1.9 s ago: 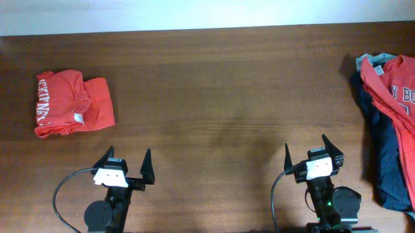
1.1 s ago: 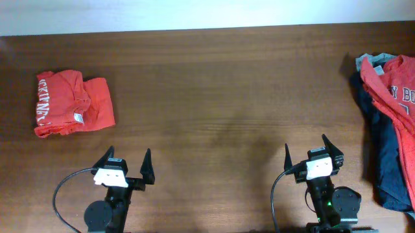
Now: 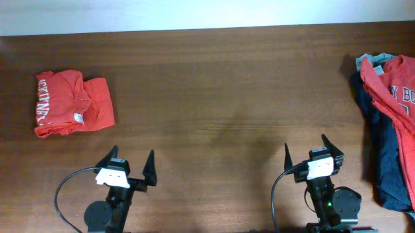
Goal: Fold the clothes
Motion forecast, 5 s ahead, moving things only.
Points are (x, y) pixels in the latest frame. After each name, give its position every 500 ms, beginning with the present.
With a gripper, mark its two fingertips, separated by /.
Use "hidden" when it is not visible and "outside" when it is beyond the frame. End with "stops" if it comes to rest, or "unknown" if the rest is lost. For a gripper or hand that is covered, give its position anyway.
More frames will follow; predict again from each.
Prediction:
red printed soccer T-shirt: (397, 106) (397, 106) (397, 106) (397, 106) (397, 106) (397, 106) (397, 106) (380, 112) (303, 100) (271, 102) (254, 108)
robot's left gripper: (115, 148)/(150, 151) (123, 137)/(157, 144) (126, 97)/(158, 97) (129, 83)/(160, 81) (153, 78)/(187, 82) (155, 82)/(187, 86) (156, 78)/(188, 82) (134, 63)/(169, 64) (102, 62)/(141, 59) (88, 72)/(127, 67) (78, 73)/(116, 65)
robot's right gripper: (287, 144)/(322, 135) (289, 129)/(323, 124) (282, 83)/(313, 82) (331, 46)/(367, 56) (376, 63)/(408, 76) (367, 80)/(385, 84) (374, 87)/(376, 88) (362, 43)/(363, 43) (242, 32)/(242, 32) (187, 61)/(188, 61) (150, 90)/(150, 90)

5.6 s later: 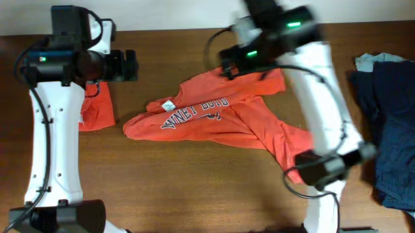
red printed soccer T-shirt: (233, 115) (233, 115) (233, 115) (233, 115) (233, 115) (248, 112) (248, 112) (248, 112) (248, 112) (246, 109) (240, 96)
robot's left gripper: (100, 67)/(137, 65) (121, 70)/(158, 74) (136, 56)/(170, 65) (138, 55)/(171, 64) (138, 54)/(171, 63) (139, 53)/(171, 62) (158, 37)/(186, 52) (163, 58)/(181, 64) (175, 68)/(191, 74) (180, 84)/(193, 88) (187, 82)/(187, 82)
robot's right gripper: (228, 71)/(260, 64) (273, 78)/(313, 76) (295, 144)/(328, 146) (284, 154)/(301, 156) (288, 151)/(288, 151) (318, 73)/(318, 73) (330, 75)/(330, 75) (330, 73)/(330, 73) (328, 72)/(328, 72) stops

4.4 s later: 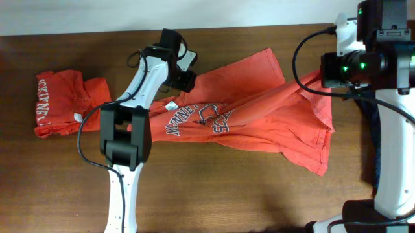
red printed soccer T-shirt: (248, 112) (241, 99) (234, 86) (226, 75) (218, 67) (227, 55) (232, 84) (225, 97) (223, 102) (220, 104) (220, 105)
robot's left gripper: (178, 81)/(192, 85) (190, 87)/(190, 87) (149, 13)/(149, 13) outside outside outside (126, 57)/(126, 57) (130, 87)/(130, 87) (132, 82)/(147, 83) (109, 68)/(151, 69) (115, 53)/(155, 48)
robot's right gripper: (328, 71)/(328, 71) (328, 71)/(328, 71) (329, 62)/(329, 62) (356, 47)/(356, 47) outside (332, 2)/(333, 2) (322, 59)/(322, 59) (310, 86)/(310, 86) (321, 83)/(325, 83) (317, 85)/(334, 83) (313, 78)/(330, 79)

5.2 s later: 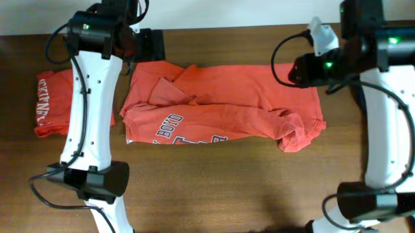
red printed soccer T-shirt: (220, 105) (220, 105) (220, 105) (220, 105) (220, 105) (220, 105) (220, 105) (219, 108) (214, 119) stops
robot's left gripper: (120, 53)/(158, 49) (100, 44)/(141, 34) (20, 51)/(75, 30) (20, 52)/(75, 32) (20, 53)/(75, 33) (21, 56)/(76, 36) (21, 56)/(76, 36) (10, 51)/(67, 30) (4, 50)/(63, 29) (34, 52)/(88, 37) (73, 69)/(119, 60)
robot's right gripper: (290, 77)/(305, 76) (242, 74)/(253, 69) (194, 100)/(202, 95) (189, 100)/(198, 95) (194, 98)/(201, 95) (192, 106)/(193, 106) (189, 97)/(190, 97) (163, 144)/(163, 144) (145, 171)/(154, 162) (201, 93)/(222, 85) (275, 63)/(314, 58)

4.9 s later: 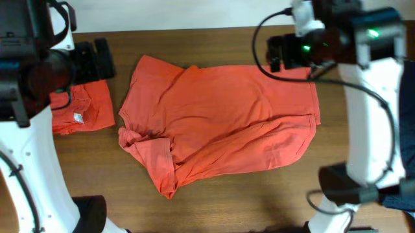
red printed soccer T-shirt: (213, 120) (213, 120) (213, 120) (213, 120) (213, 120) (213, 120) (211, 122) (208, 127) stops
robot's left gripper: (68, 67)/(115, 57) (109, 94)/(149, 91) (138, 120)/(171, 127) (145, 134)/(170, 135) (147, 144)/(160, 145) (136, 157)/(136, 157) (128, 174)/(128, 174) (133, 170)/(150, 165) (132, 151)/(165, 142) stops
robot's right gripper: (269, 59)/(307, 54) (299, 111)/(339, 112) (285, 132)/(320, 135) (285, 131)/(319, 134) (285, 131)/(319, 134) (284, 130)/(319, 131) (284, 129)/(319, 130) (285, 135)/(320, 137) (290, 142)/(325, 155) (284, 170)/(307, 179) (279, 163)/(300, 170)

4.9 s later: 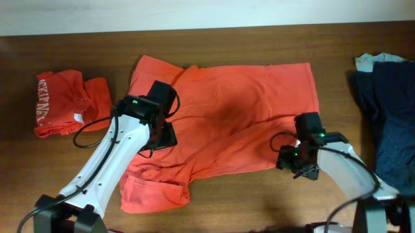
red printed soccer T-shirt: (208, 127) (208, 127) (208, 127) (208, 127) (208, 127) (208, 127) (208, 127) (214, 130) stops
robot's left gripper: (133, 149)/(164, 141) (133, 149)/(164, 141) (133, 149)/(164, 140) (134, 148)/(164, 139) (134, 147)/(165, 138) (135, 145)/(165, 137) (135, 145)/(165, 136) (135, 145)/(165, 136) (134, 147)/(165, 141) (144, 181)/(172, 171) (153, 192)/(170, 185)
robot's right gripper: (280, 164)/(301, 172) (286, 159)/(298, 163) (305, 157)/(305, 157) (309, 157)/(321, 167) (306, 149)/(316, 158) (298, 145)/(307, 153) (293, 149)/(293, 149) (323, 170)/(323, 170) (331, 160)/(350, 175) (318, 158)/(337, 172) (304, 162)/(324, 172)

